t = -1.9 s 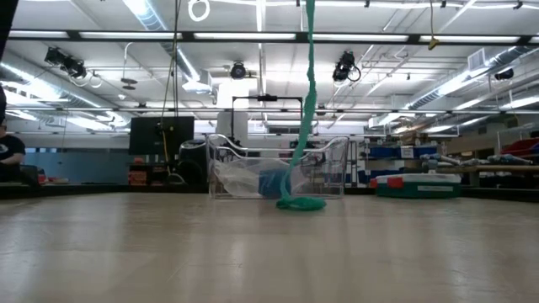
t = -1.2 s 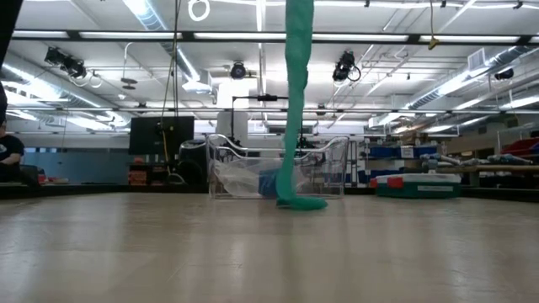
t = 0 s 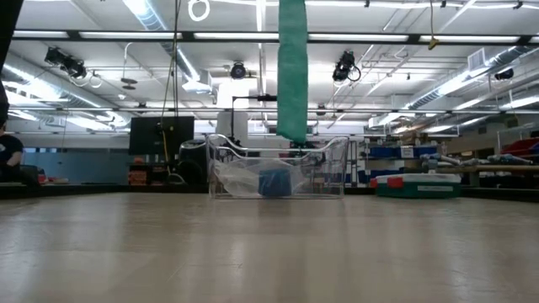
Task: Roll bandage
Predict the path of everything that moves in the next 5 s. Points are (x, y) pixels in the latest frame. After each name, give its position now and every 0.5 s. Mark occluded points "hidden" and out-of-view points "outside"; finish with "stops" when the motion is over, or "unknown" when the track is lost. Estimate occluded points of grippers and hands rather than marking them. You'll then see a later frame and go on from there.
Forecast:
green bandage: (292, 71) (282, 60) (273, 61) (280, 60) (278, 59) (304, 49) (304, 48) (312, 47) (313, 28) (328, 9) (327, 23)

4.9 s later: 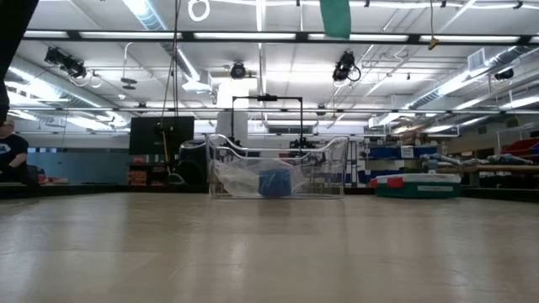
green bandage: (336, 19) (289, 40) (302, 64) (315, 88) (316, 85) (318, 82) (311, 91) (299, 99) (292, 93) (293, 86) (295, 80)

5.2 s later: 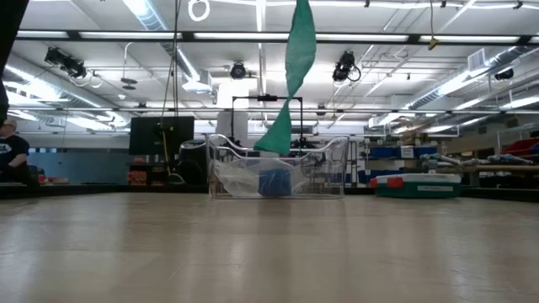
green bandage: (296, 77) (292, 81) (287, 82) (296, 89) (306, 96) (315, 103) (309, 99) (305, 88) (299, 66) (302, 61) (306, 64)

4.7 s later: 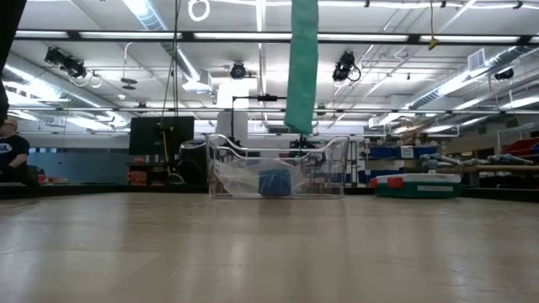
green bandage: (303, 66) (308, 63) (312, 60) (317, 57) (305, 43) (306, 30) (314, 28) (315, 31) (318, 30) (314, 27) (309, 21)

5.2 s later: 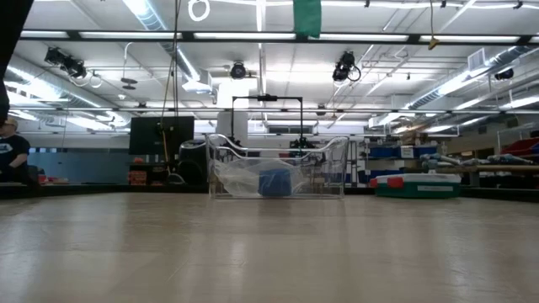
green bandage: (307, 18) hidden hidden hidden hidden hidden (371, 67) (353, 70) (336, 70) (328, 68) (339, 63)

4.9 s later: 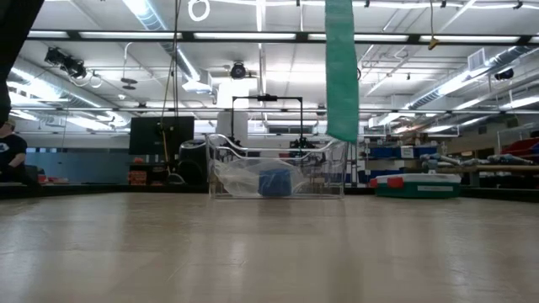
green bandage: (342, 71) (328, 33) (316, 25) (305, 25) (296, 26) (292, 29) (287, 30) (301, 30) (325, 41) (356, 52) (366, 58)

